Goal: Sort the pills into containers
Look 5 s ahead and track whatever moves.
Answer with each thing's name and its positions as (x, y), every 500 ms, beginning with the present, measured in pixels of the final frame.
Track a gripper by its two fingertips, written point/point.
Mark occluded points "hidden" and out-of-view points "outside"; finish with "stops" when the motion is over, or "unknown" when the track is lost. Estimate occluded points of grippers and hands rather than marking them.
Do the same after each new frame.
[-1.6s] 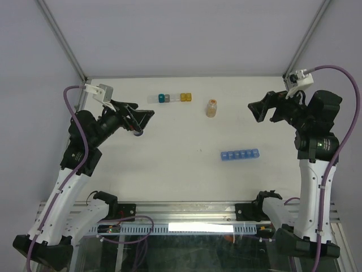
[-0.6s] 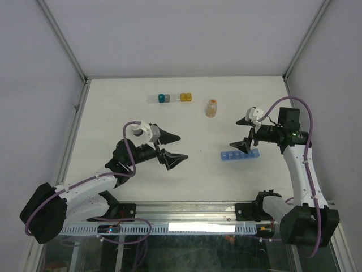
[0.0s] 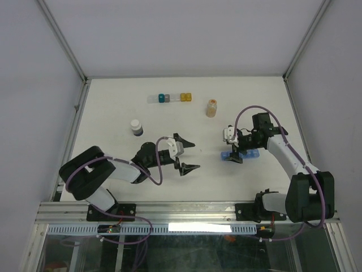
blue pill organizer: (240, 155) (240, 155) (240, 155) (239, 154) (232, 152) (221, 150) (218, 149) (218, 149) (216, 150) (215, 149) (212, 149)
robot's left gripper: (195, 145)/(200, 165) (203, 147)/(207, 167) (204, 148)/(208, 168) (204, 148)/(208, 168) (198, 147)/(205, 164) (196, 147)/(205, 153) (203, 146)/(211, 148) (208, 142)/(215, 143) (209, 142)/(213, 142) (208, 141)/(211, 141) (207, 142)/(210, 142)
robot's right gripper: (224, 159)/(223, 141) (224, 163)/(223, 148) (224, 162)/(222, 150) (223, 161)/(222, 154) (214, 146)/(216, 140) (205, 138)/(209, 133) (203, 136)/(207, 132) (202, 136)/(207, 132) (201, 136)/(206, 132) (202, 135)/(207, 131) (207, 130)/(214, 126)

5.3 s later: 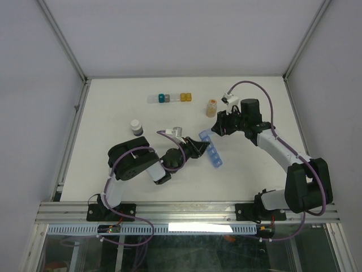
blue pill organizer: (210, 150) (210, 151) (209, 152) (207, 149) (207, 145) (208, 144) (210, 143) (214, 143) (221, 152) (223, 160) (223, 160)
robot's left gripper: (206, 142)/(209, 142) (206, 144)/(208, 144) (205, 145)/(207, 145) (202, 143)/(204, 142) (202, 139)/(204, 138) (202, 139)/(204, 138) (201, 140)/(206, 137) (192, 146)/(201, 145) (178, 137)/(191, 149) (176, 137)/(190, 152) (176, 138)/(190, 153)
robot's right gripper: (212, 129)/(219, 125) (212, 131)/(215, 129) (212, 133)/(220, 124) (211, 153)/(217, 137) (205, 154)/(213, 139) (205, 149)/(210, 141) (205, 147)/(209, 141) (211, 146)/(215, 140) (220, 157)/(222, 150) (223, 165)/(223, 157) (223, 169)/(223, 155)

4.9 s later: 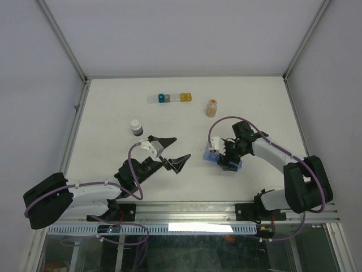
clear pill bottle with orange top: (212, 108) (212, 108) (212, 108) (212, 108) (212, 108) (207, 111) (201, 111) (203, 121) (206, 132) (207, 135) (207, 135)
robot's left gripper: (176, 138)/(190, 153) (181, 110)/(194, 119) (200, 89)/(212, 95) (205, 103)/(217, 111) (205, 103)/(215, 109) (208, 103)/(214, 107) (198, 105)/(204, 108) (196, 131)/(200, 134) (202, 135)/(207, 137) stops
robot's right gripper: (223, 169)/(223, 155) (220, 138)/(228, 120) (230, 121)/(240, 113) (233, 117)/(243, 110) (232, 118)/(243, 111) (232, 119)/(242, 112) (226, 134)/(232, 119) (214, 146)/(217, 125) (204, 146)/(207, 129) (202, 144)/(204, 133) (202, 145)/(204, 133)

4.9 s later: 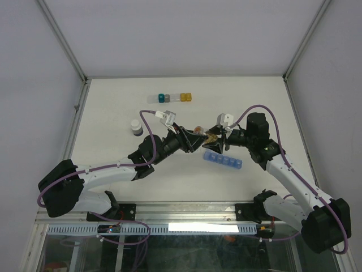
clear pill bottle with orange top: (207, 135) (207, 135) (208, 135) (210, 141) (212, 148) (212, 149) (212, 147) (211, 144) (211, 145) (210, 148) (210, 149)
robot's left gripper: (201, 133)/(207, 135) (201, 133)/(207, 135) (202, 133)/(207, 135) (191, 128)/(203, 137) (193, 133)/(198, 156) (203, 137)/(205, 154) (204, 144)/(204, 147) (201, 140)/(206, 143) (187, 135)/(197, 148) (198, 137)/(200, 159) (204, 138)/(205, 151)
robot's right gripper: (202, 144)/(204, 133) (201, 147)/(204, 132) (202, 143)/(204, 134) (205, 146)/(206, 136) (208, 156)/(207, 145) (208, 158)/(207, 147) (208, 156)/(208, 146) (207, 152)/(207, 142) (207, 152)/(207, 142) (207, 158)/(207, 147) (207, 158)/(206, 148)

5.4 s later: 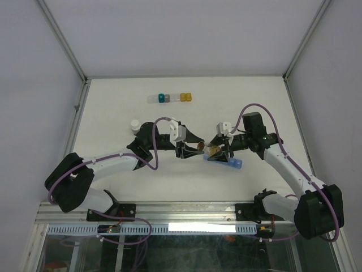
robot's left gripper: (204, 143)/(204, 151) (204, 140)/(208, 145) (197, 136)/(211, 144) (192, 136)/(198, 154) (200, 136)/(204, 151) (203, 135)/(206, 145) (205, 137)/(209, 142) (195, 135)/(207, 141) (186, 138)/(194, 158) (200, 135)/(204, 151) (205, 140)/(206, 152)

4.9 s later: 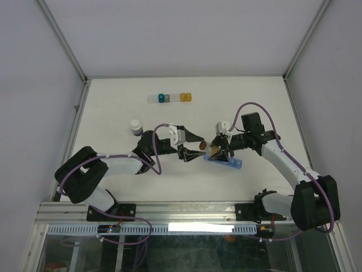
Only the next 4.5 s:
robot's left gripper: (204, 140)/(206, 152) (206, 143)/(206, 149) (203, 140)/(208, 143) (201, 140)/(206, 140) (202, 138)/(208, 138) (195, 140)/(209, 142) (186, 138)/(193, 160) (200, 138)/(202, 155) (204, 138)/(205, 152) (205, 142)/(206, 150)

